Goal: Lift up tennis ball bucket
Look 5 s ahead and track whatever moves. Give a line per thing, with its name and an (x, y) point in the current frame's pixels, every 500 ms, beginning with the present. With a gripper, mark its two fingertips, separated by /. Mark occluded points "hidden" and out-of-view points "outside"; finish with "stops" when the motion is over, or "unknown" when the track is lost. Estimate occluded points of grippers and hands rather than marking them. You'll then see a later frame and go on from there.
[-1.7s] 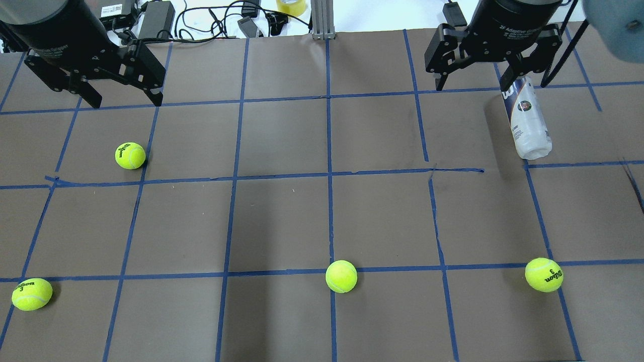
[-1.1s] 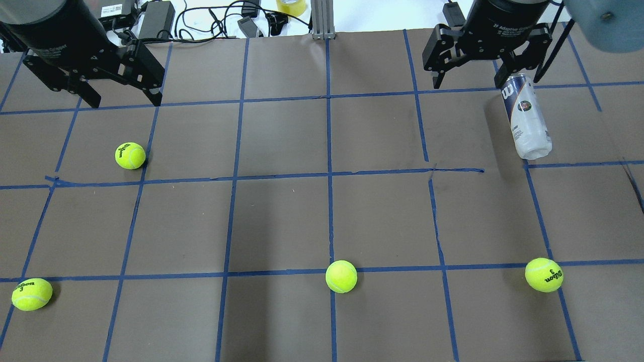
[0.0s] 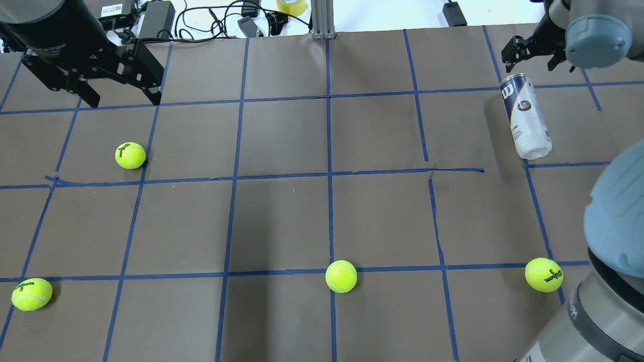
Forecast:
white tennis ball can: (526, 117) (526, 117) (526, 117) (526, 117) (526, 117) (526, 117) (528, 116) (529, 116) (518, 108) (494, 94) (452, 79)
robot's right gripper: (509, 69)/(548, 68) (505, 77)/(540, 78) (504, 93)/(537, 92) (500, 93)/(532, 92) (498, 93)/(528, 92) (498, 94)/(527, 93) (496, 98)/(526, 97) (498, 99)/(523, 98) (500, 91)/(522, 89) (460, 72)/(483, 66) (418, 54)/(443, 43)

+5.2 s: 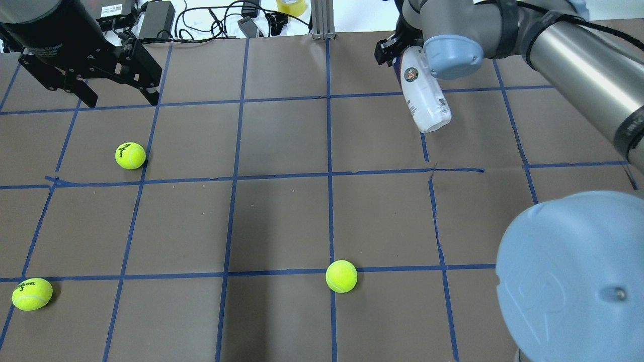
white tennis ball can: (422, 89) (353, 95) (312, 86) (292, 88) (294, 114) (303, 134) hidden (300, 143) (305, 151) (309, 158) (309, 160)
robot's right gripper: (386, 64)/(410, 55) (322, 63)/(344, 55) (279, 52)/(302, 41) (263, 55)/(287, 44) (266, 80)/(289, 72) (267, 116)/(284, 99) (255, 145)/(263, 122) (256, 155)/(256, 130) (269, 158)/(268, 134) (276, 166)/(277, 139) (277, 171)/(278, 144)

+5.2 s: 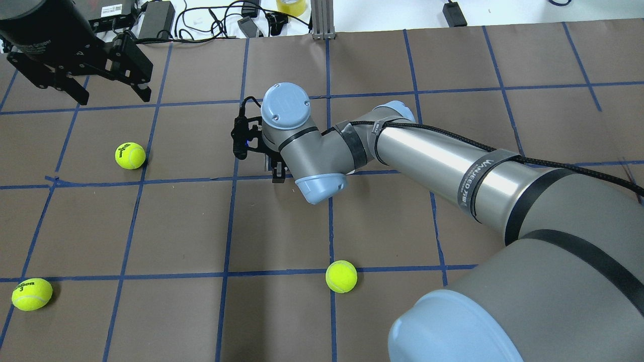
robot's left gripper: (89, 101)/(147, 97) (90, 104)/(148, 100) (101, 110)/(156, 105) (109, 108)/(163, 101) (150, 118)/(195, 110) (215, 140)/(246, 132) (242, 156)/(267, 144) (253, 166)/(276, 155) (262, 168)/(280, 159) (273, 159)/(284, 152) (278, 147)/(284, 142)
robot's right gripper: (276, 172)/(277, 146) (275, 169)/(276, 138) (279, 168)/(280, 140) (297, 147)/(302, 111) (362, 103)/(376, 66) (443, 87)/(473, 55) (465, 72)/(510, 51) (473, 96)/(529, 93) (457, 99)/(511, 102) (449, 105)/(501, 111) (447, 104)/(499, 110)

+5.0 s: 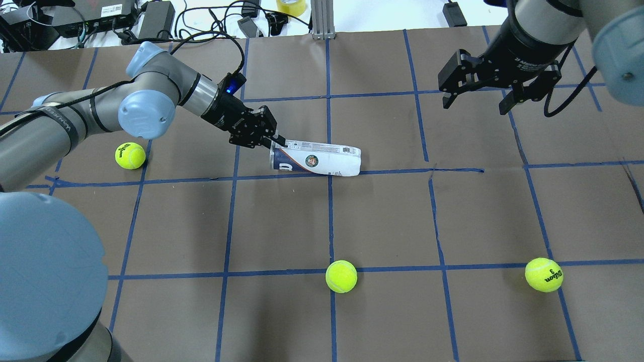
white tennis ball can: (316, 158) (316, 153) (299, 140) (273, 121) (261, 115) stops
robot's left gripper: (278, 148)/(284, 143) (283, 136)/(283, 136) (281, 106)/(281, 106) (264, 85)/(264, 85) (260, 93)/(260, 93) (268, 97)/(268, 97) (256, 88)/(280, 92) (226, 78)/(275, 86) (181, 113)/(234, 121) (118, 105)/(172, 106) (109, 106)/(165, 109)
robot's right gripper: (446, 104)/(498, 110) (460, 100)/(517, 103) (473, 100)/(533, 101) (476, 101)/(536, 101) (478, 102)/(538, 103) (480, 108)/(541, 109) (478, 111)/(540, 112) (475, 112)/(535, 113) (475, 113)/(535, 114) (476, 116)/(537, 116) (478, 133)/(540, 134)

